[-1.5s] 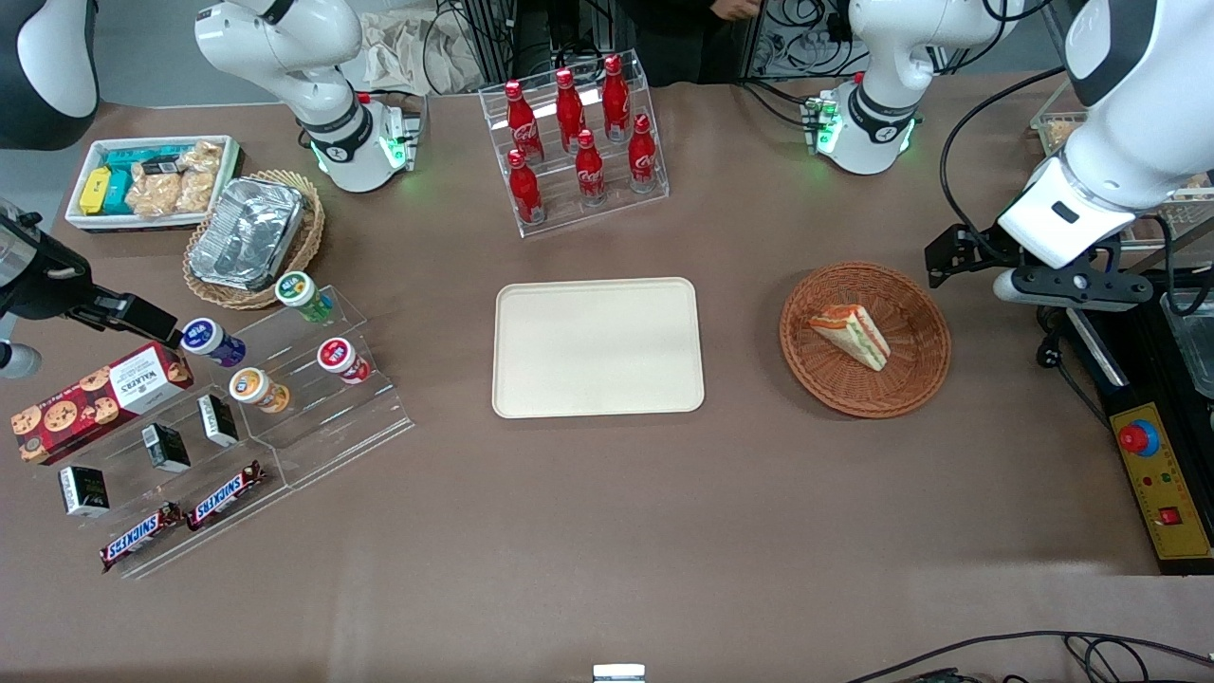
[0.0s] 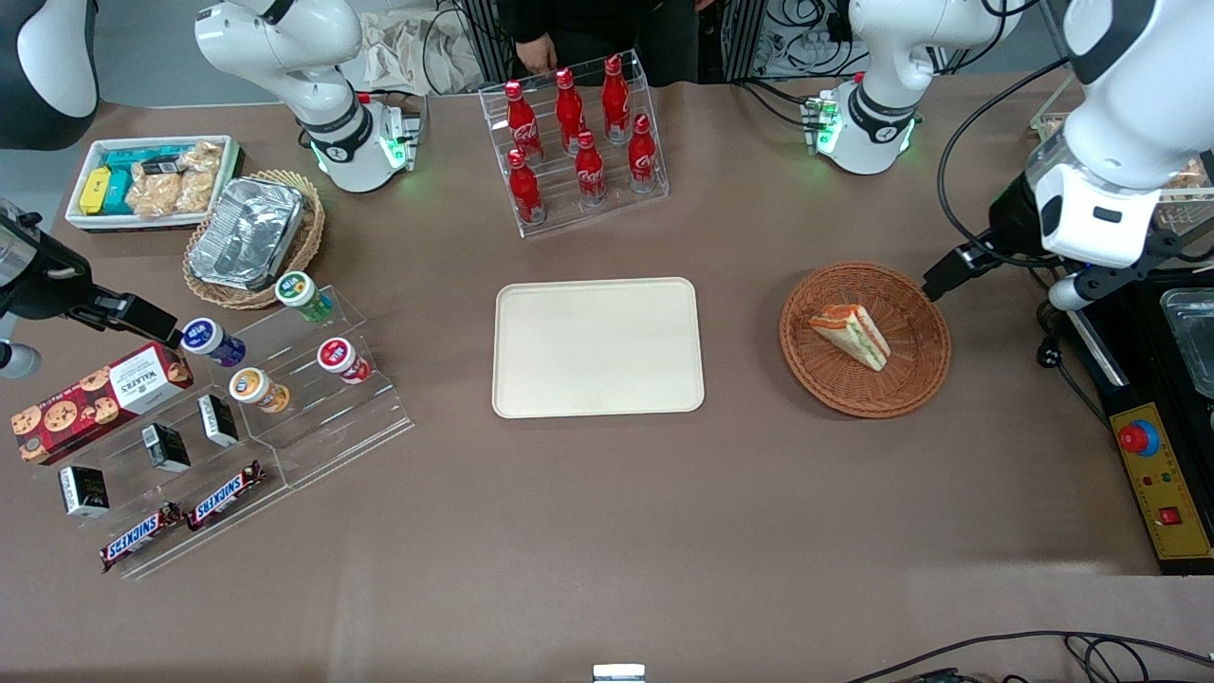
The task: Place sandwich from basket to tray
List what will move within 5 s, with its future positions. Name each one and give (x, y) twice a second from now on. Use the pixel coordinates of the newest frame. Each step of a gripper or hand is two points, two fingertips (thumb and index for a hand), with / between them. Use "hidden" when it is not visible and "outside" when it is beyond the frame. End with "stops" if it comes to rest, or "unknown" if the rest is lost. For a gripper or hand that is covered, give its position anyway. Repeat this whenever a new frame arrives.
wrapped triangular sandwich: (852, 334) (852, 334) (852, 334) (852, 334) (852, 334) (852, 334) (862, 336) (875, 331) (800, 329) (735, 339) (700, 345)
gripper: (932, 299)/(987, 269) (893, 309)/(932, 262) (875, 332)/(902, 283) (861, 331)/(883, 287) (851, 341)/(871, 298) (847, 340)/(860, 312) (858, 335)/(866, 321) (873, 319)/(883, 311) (790, 299)/(803, 295) (727, 312)/(739, 311) (681, 319)/(692, 320)

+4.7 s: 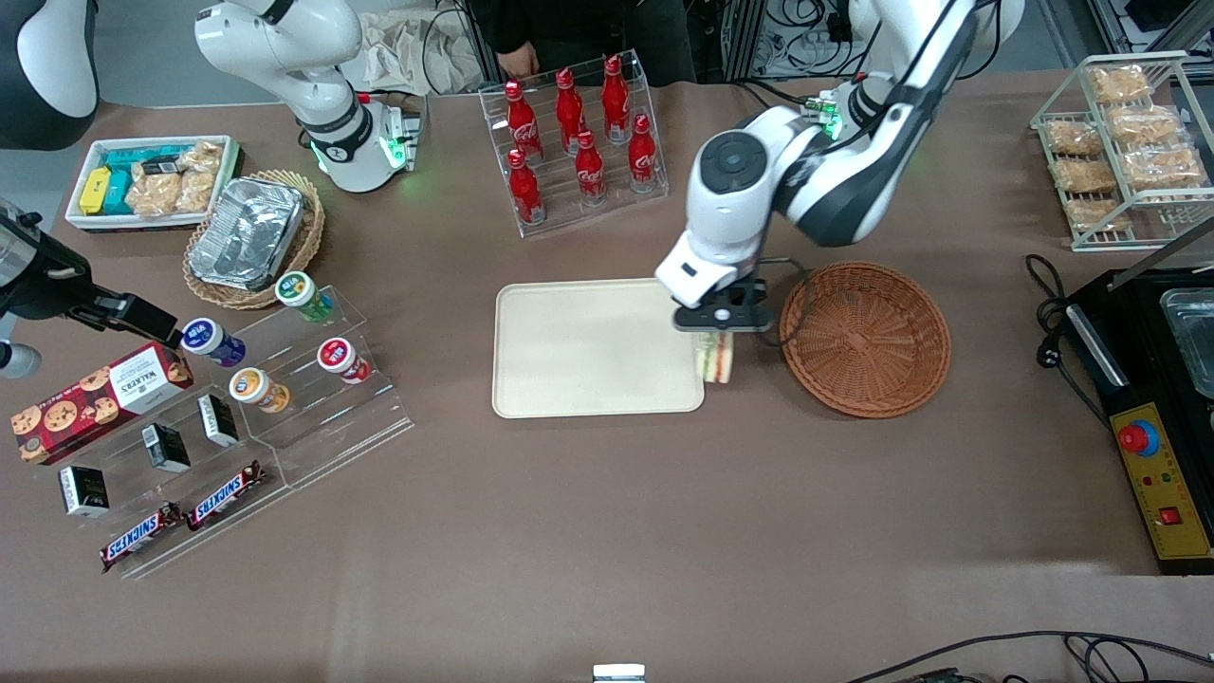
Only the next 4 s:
wrapped triangular sandwich: (715, 345) (691, 344) (675, 342) stops
human hand: (537, 70)/(527, 82) (537, 68)/(527, 79) (537, 67)/(527, 78) (537, 68)/(527, 80) (539, 70)/(529, 82) (539, 70)/(529, 82) (555, 66)/(545, 77) (589, 58)/(578, 68) (607, 53)/(596, 63)
gripper: (708, 319)/(721, 318) (678, 323)/(689, 324) (670, 326)/(680, 326) (663, 327)/(678, 326) (647, 326)/(694, 325) (653, 339)/(705, 335) (724, 329)/(785, 317) (836, 333)/(906, 324) (914, 317)/(990, 311)

